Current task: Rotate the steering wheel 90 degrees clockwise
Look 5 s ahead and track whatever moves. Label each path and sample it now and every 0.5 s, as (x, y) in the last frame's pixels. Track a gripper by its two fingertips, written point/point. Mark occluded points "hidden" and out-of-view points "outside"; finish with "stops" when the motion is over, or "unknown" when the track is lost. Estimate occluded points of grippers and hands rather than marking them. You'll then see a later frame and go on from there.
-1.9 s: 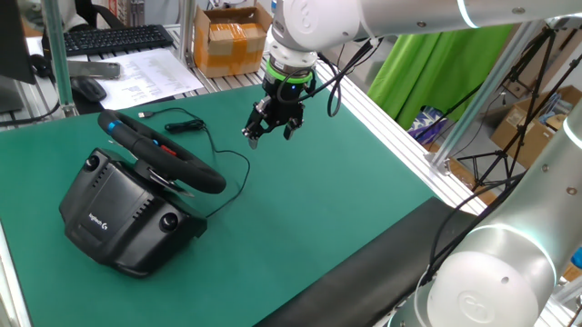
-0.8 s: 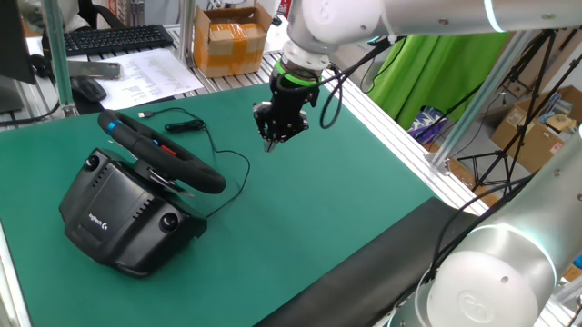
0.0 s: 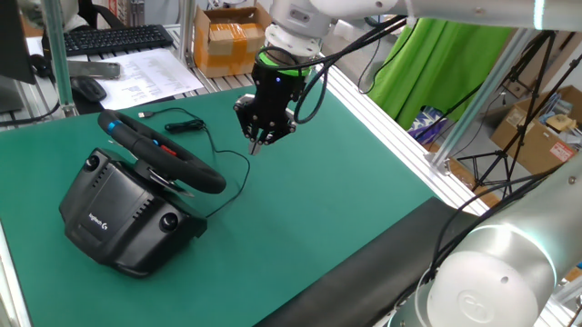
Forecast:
gripper: (251, 153)/(251, 153) (246, 160)/(246, 160) (246, 161)/(246, 161) (246, 161)/(246, 161) (245, 161)/(245, 161) (246, 161)/(246, 161) (246, 161)/(246, 161) (244, 161)/(247, 162) (235, 159)/(261, 164) (232, 166)/(260, 179) (209, 172)/(235, 189)

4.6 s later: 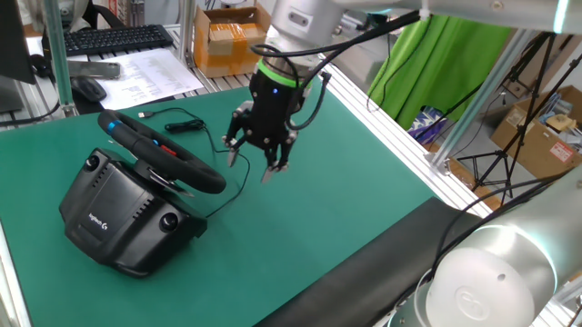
gripper: (230, 167)/(257, 182) (205, 172)/(231, 189) (193, 164)/(218, 183) (186, 162)/(209, 182) (176, 155)/(198, 175) (179, 152)/(199, 174) (181, 152)/(200, 175) (180, 152)/(200, 173) (180, 152)/(200, 173) (182, 151)/(199, 174) (181, 147)/(197, 178)

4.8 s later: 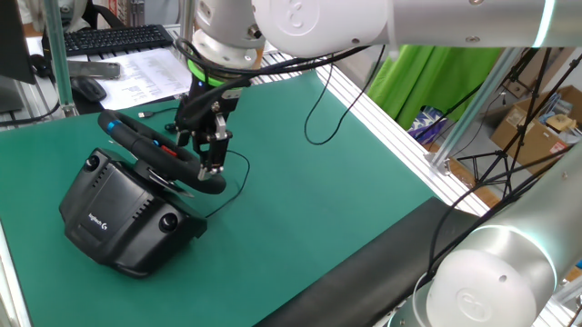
black Logitech steering wheel: (138, 196) (138, 196) (138, 196) (138, 197) (137, 199) (134, 202) (130, 205) (129, 205) (127, 205) stops
gripper: (181, 147)/(200, 177) (182, 149)/(194, 180) (172, 157)/(178, 189) (172, 160)/(177, 190) (170, 168)/(173, 186) (165, 173)/(167, 188) (161, 174)/(164, 190) (159, 175)/(161, 191) (158, 175)/(163, 191) stops

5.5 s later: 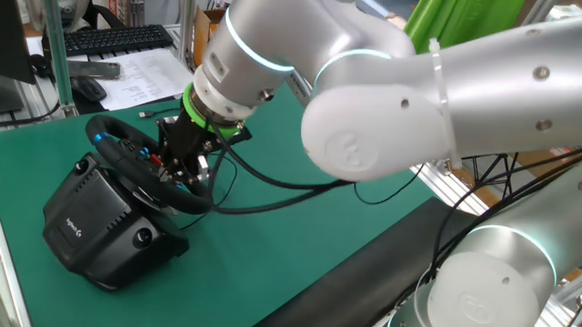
black Logitech steering wheel: (123, 205) (122, 205) (121, 204) (121, 203) (121, 202) (117, 201) (109, 202) (106, 204) stops
gripper: (160, 176)/(162, 180) (157, 177)/(158, 178) (149, 172)/(154, 191) (145, 163)/(151, 196) (141, 169)/(146, 192) (133, 161)/(136, 180) (120, 153)/(121, 171) (110, 149)/(109, 165) (99, 144)/(97, 157) (94, 140)/(91, 153) (95, 141)/(93, 153)

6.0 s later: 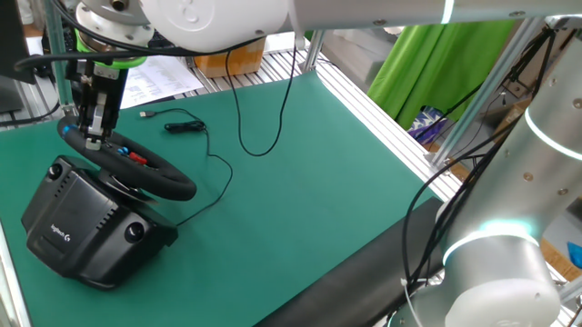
gripper: (94, 141)/(91, 153) (109, 138)/(109, 140) (110, 129)/(115, 148) (111, 133)/(124, 165) (121, 134)/(130, 165) (126, 141)/(134, 173) (129, 155)/(138, 187) (134, 171)/(141, 195) (133, 176)/(138, 192) (132, 177)/(135, 193) (124, 178)/(126, 195)

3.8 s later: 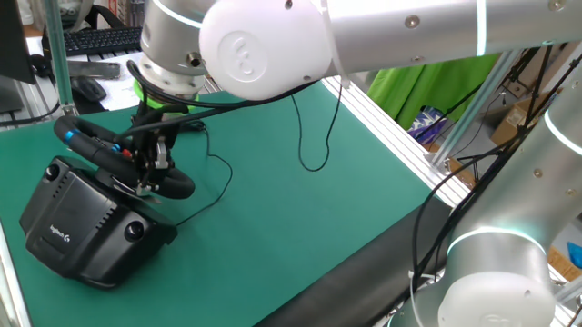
black Logitech steering wheel: (102, 204) (101, 205) (100, 206) (99, 209) (96, 209) (93, 210) (91, 210) stops
gripper: (135, 174)/(141, 193) (133, 176)/(137, 192) (130, 177)/(133, 193) (124, 179)/(125, 195) (116, 177)/(116, 194) (108, 171)/(105, 187) (102, 168)/(98, 184) (94, 164)/(88, 179) (91, 160)/(83, 175) (89, 161)/(84, 175) (89, 154)/(82, 180)

